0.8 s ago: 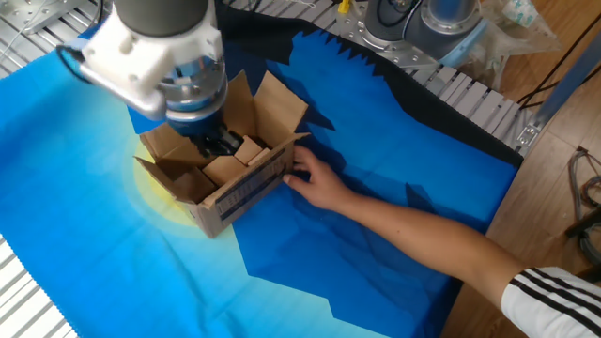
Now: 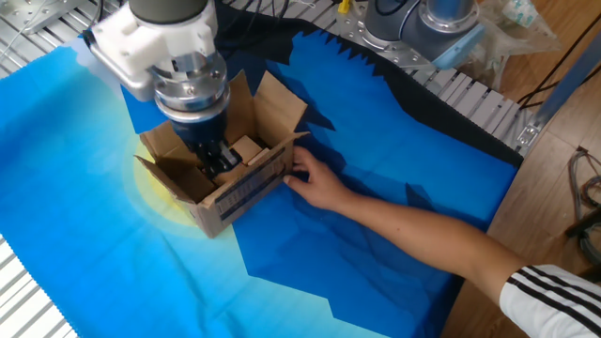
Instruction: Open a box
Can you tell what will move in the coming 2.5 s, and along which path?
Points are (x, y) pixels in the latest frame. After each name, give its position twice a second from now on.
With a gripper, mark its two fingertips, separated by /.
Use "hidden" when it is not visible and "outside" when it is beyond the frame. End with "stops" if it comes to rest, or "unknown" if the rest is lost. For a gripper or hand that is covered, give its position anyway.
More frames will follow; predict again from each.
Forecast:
gripper: (216, 171)/(216, 171) (213, 182)/(213, 182) (209, 164)/(208, 164) (209, 137)/(208, 137) (200, 161)/(200, 160) (197, 148)/(196, 147)

